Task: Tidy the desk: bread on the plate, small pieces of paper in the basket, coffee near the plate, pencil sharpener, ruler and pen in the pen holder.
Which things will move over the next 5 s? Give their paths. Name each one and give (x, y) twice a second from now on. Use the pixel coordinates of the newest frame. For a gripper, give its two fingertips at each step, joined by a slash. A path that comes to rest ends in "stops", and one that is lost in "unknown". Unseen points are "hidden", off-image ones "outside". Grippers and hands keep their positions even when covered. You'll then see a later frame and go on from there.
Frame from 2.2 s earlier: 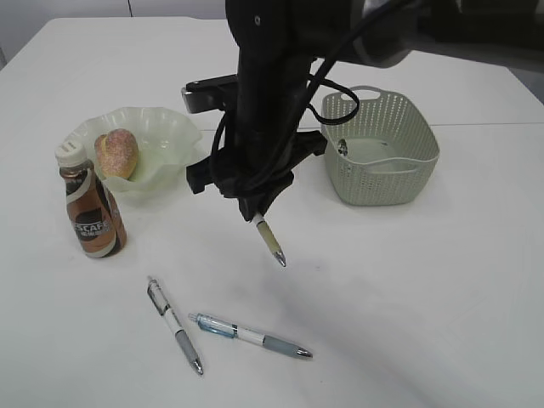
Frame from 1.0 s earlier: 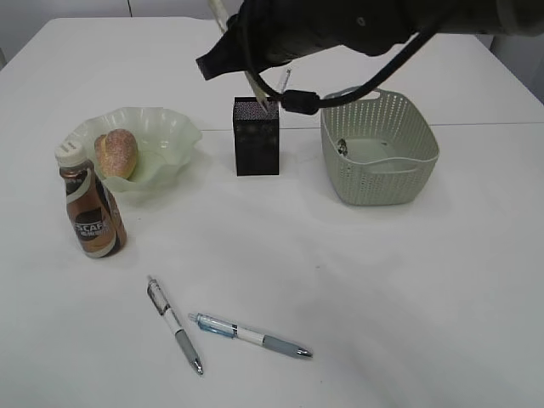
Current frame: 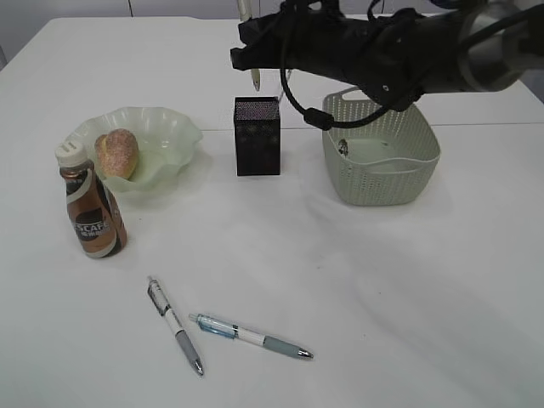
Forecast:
beige-grip pen: (250, 37) (255, 45) (258, 54) (261, 63) (264, 71) (263, 101) (261, 127) stops
robot's right gripper: (248, 34)/(254, 32) (253, 44)/(259, 42) (253, 57)/(259, 56) (259, 69)/(264, 67) (261, 75)/(267, 74) (252, 83)/(272, 79) (270, 63)/(292, 60) (315, 68)/(340, 60) (349, 122)/(373, 112) (300, 175)/(321, 166) (276, 209)/(295, 196)

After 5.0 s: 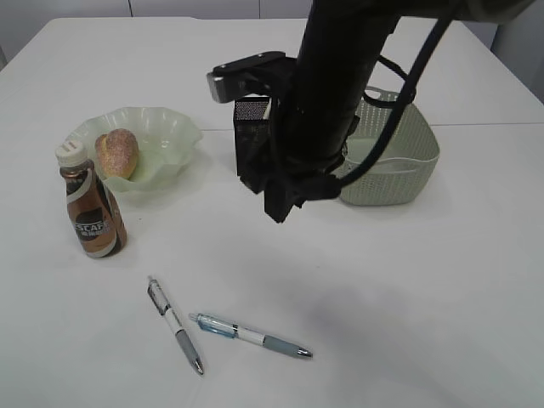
blue and white pen: (251, 336) (251, 336) (251, 336) (251, 336) (251, 336) (251, 337) (250, 337) (255, 325) (257, 303) (244, 274) (238, 179)
robot's right gripper: (276, 209)/(295, 196) (270, 309)/(282, 285) (253, 331)/(263, 307) (244, 342)/(254, 319) (237, 343)/(245, 320) (243, 356)/(251, 333) (248, 355)/(255, 332) (253, 344)/(255, 336) (256, 311)/(261, 304) (248, 290)/(255, 285) (243, 229)/(251, 225)

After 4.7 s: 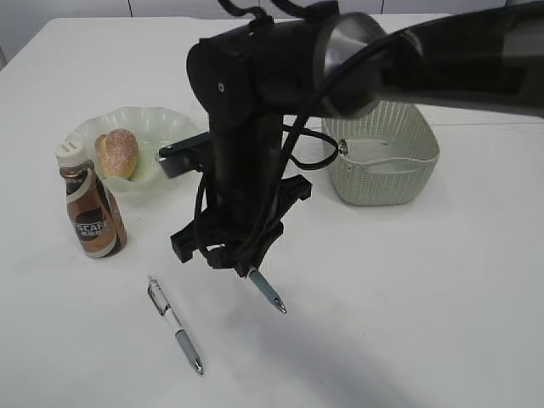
blue and white pen: (240, 264) (237, 133) (242, 43) (266, 0) (279, 9) (266, 27) (259, 43) (258, 57) (261, 91) (263, 124) (264, 125)
robot's right gripper: (245, 275)/(252, 270) (238, 152)/(246, 147) outside outside outside (260, 41)/(266, 40) (258, 49)/(264, 48) (256, 66)/(262, 65) (255, 69)/(264, 68) (252, 76)/(268, 73) (268, 59)/(286, 56)

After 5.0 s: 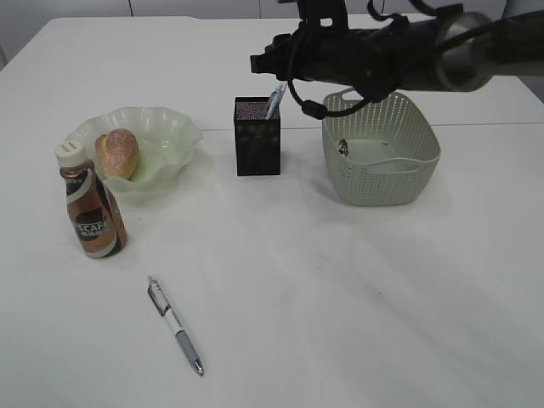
robot's left gripper: outside outside outside (48, 185)/(91, 172) (132, 247)/(166, 235) (137, 280)/(167, 268) (140, 294)/(159, 288) (124, 298)/(144, 293) (176, 294)/(195, 286) (156, 295)/(180, 285) (153, 298)/(184, 287)
robot's right gripper: (268, 59)/(286, 56) (306, 59)/(327, 57) (350, 128)/(372, 125) (364, 150)/(388, 146) (369, 156)/(393, 152) stops

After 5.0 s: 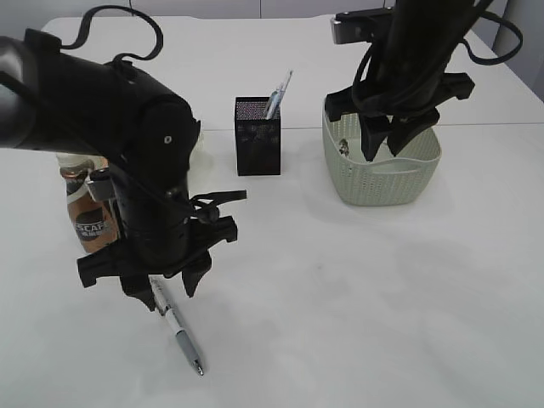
grey and white pen: (175, 326) (175, 326) (175, 326) (175, 326) (175, 326) (175, 326) (175, 326) (175, 326) (176, 325) (179, 324) (187, 321)
robot's left gripper: (153, 298)/(184, 287) (150, 301)/(180, 289) (160, 307)/(188, 293) (159, 315)/(187, 302) (160, 320)/(188, 307) (163, 319)/(190, 306) (166, 317)/(193, 303) (167, 318)/(194, 304) (169, 319)/(194, 305) (173, 325)/(198, 311) (183, 317)/(193, 313)

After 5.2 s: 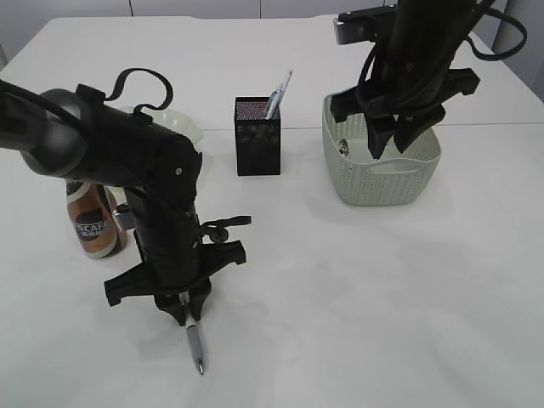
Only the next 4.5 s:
grey and white pen: (190, 320) (184, 321) (169, 318) (163, 312) (163, 300) (165, 279) (182, 196) (219, 133) (222, 86) (229, 65)
robot's left gripper: (186, 316)/(191, 314) (183, 314)/(188, 313) (172, 311)/(177, 313) (164, 305)/(168, 307) (160, 298)/(165, 300) (166, 279)/(170, 281) (183, 198)/(188, 199) (209, 121)/(214, 123) (216, 79)/(221, 80) (228, 66)/(232, 67)
robot's right gripper: (376, 154)/(399, 148) (376, 154)/(399, 148) (378, 153)/(401, 147) (382, 152)/(405, 145) (388, 149)/(411, 142) stops

